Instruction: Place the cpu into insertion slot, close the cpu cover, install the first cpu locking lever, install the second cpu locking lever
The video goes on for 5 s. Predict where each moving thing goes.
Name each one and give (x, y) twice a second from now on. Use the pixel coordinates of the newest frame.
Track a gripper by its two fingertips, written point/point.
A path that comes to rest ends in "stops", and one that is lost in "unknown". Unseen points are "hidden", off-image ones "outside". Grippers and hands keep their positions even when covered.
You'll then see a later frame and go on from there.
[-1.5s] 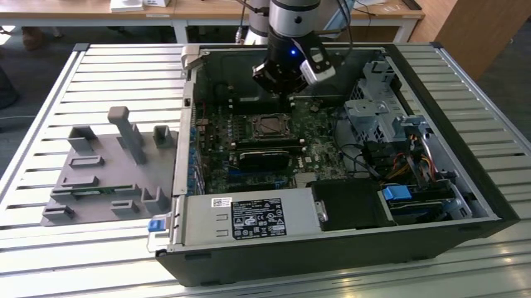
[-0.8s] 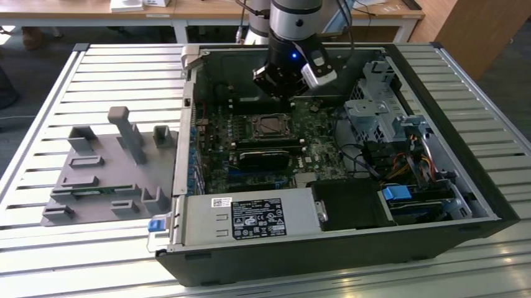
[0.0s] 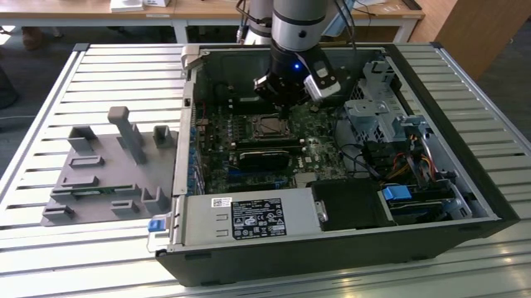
gripper: (283, 121)/(283, 121) (282, 119)/(282, 119) (282, 121)/(282, 121) (281, 124)/(281, 124) (281, 126)/(281, 126) (282, 128)/(281, 128) (282, 129)/(282, 129) (282, 131)/(281, 131) (277, 131)/(277, 131) (276, 132)/(275, 132) (271, 134)/(271, 134)

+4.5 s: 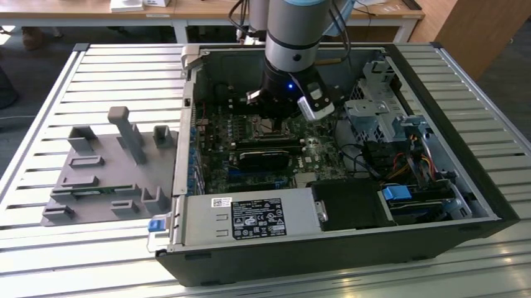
gripper: (276, 132)/(275, 132) (271, 134)/(271, 134) (267, 135)/(267, 135) (266, 137)/(266, 137) (265, 139)/(265, 139) (265, 138)/(264, 138) (263, 140)/(263, 140) (262, 141)/(262, 141) stops

